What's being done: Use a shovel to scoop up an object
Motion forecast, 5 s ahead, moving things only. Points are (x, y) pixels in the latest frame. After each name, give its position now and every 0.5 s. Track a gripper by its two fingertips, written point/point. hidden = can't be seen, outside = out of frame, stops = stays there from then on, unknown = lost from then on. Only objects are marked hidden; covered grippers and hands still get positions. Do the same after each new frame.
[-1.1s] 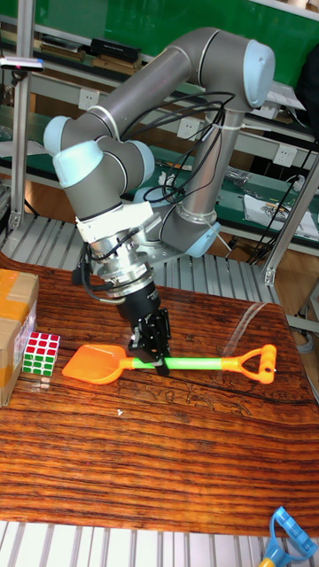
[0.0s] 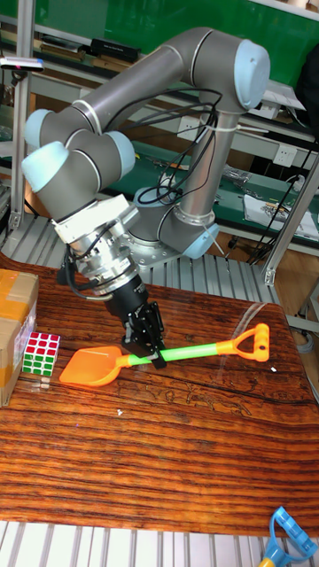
orange and green toy shovel: (163, 355) (161, 353) (158, 350) (153, 347) (144, 344) (135, 341) (136, 349) (137, 357) (138, 365) (134, 371) (122, 382)
Rubik's cube: (41, 354) (41, 354) (41, 354) (42, 353) (42, 353) (42, 352) (49, 350) (55, 349) (61, 348) (62, 337) (65, 333)
black two-finger gripper: (160, 367)/(159, 360) (158, 364)/(157, 357) (156, 361)/(155, 354) (151, 358)/(150, 352) (143, 355)/(142, 349) (134, 352)/(133, 346) (135, 360)/(135, 353) (135, 367)/(136, 360) (136, 374)/(138, 368) (126, 378)/(131, 372) (113, 386)/(120, 382)

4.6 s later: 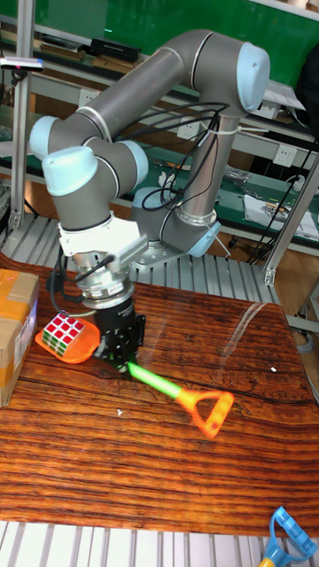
orange and green toy shovel: (133, 372) (120, 384) (106, 397) (93, 399) (81, 400) (68, 400) (66, 396) (66, 393) (68, 391) (71, 392) (74, 393)
Rubik's cube: (63, 334) (66, 333) (69, 332) hidden hidden hidden hidden hidden hidden hidden hidden
black two-finger gripper: (125, 378)/(130, 373) (110, 388)/(118, 384) (96, 398)/(106, 395) (85, 399)/(96, 398) (75, 398)/(87, 398) (64, 397)/(77, 399) (63, 394)/(75, 396) (63, 391)/(75, 393) (65, 390)/(77, 392) (68, 391)/(80, 393) (70, 391)/(83, 393)

